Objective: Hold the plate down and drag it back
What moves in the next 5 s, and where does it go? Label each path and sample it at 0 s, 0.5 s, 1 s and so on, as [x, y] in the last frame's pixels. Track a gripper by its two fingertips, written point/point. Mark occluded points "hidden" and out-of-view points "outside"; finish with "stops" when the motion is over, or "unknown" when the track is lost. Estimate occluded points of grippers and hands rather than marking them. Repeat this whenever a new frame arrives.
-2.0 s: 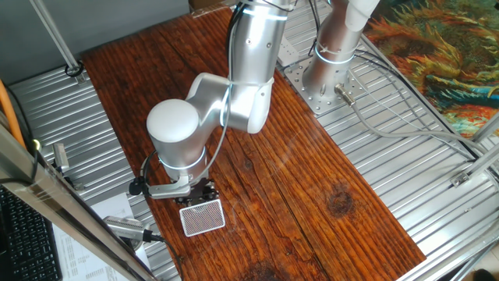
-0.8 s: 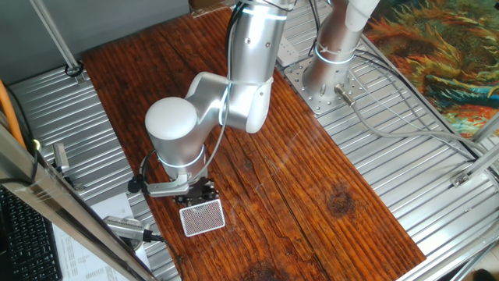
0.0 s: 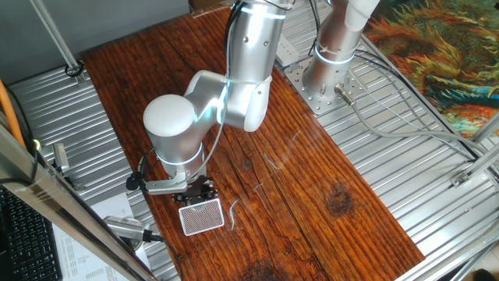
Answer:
small round metal plate: [195, 201] [193, 198] [193, 197] [193, 197] [192, 196] [191, 195] [190, 194] [190, 191] stops
gripper: [206, 200]/[186, 202] [204, 198]/[185, 200] [203, 197]/[184, 199] [203, 197]/[184, 199] [203, 197]/[184, 199] [202, 195]/[182, 198] [200, 192]/[181, 195] [199, 189]/[180, 192] stops

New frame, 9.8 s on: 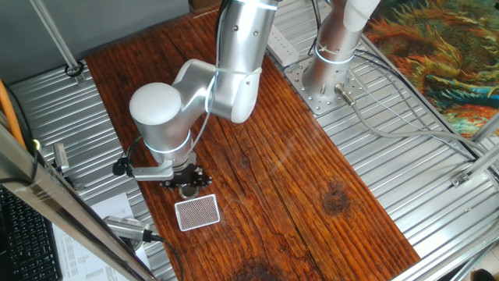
gripper: [201, 186]/[173, 187] [194, 184]/[173, 184] [186, 185]/[178, 185] [181, 184]/[181, 183] [184, 183]/[178, 181] [186, 186]/[181, 183] [187, 186]/[182, 182] [185, 184]/[184, 184] stops

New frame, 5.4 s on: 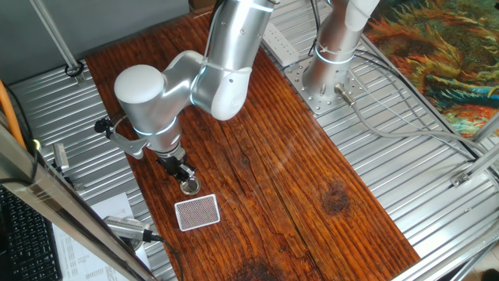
small round metal plate: [189, 186] [189, 185] [189, 184] [188, 182] [187, 180] [187, 179] [186, 176] [185, 174] [184, 172] stops
gripper: [183, 181]/[182, 180] [182, 180]/[181, 180] [182, 179]/[181, 179] [181, 177]/[180, 177] [180, 175]/[179, 175] [179, 174]/[179, 174] [178, 172]/[178, 171] [177, 170]/[177, 170] [177, 168]/[176, 168] stops

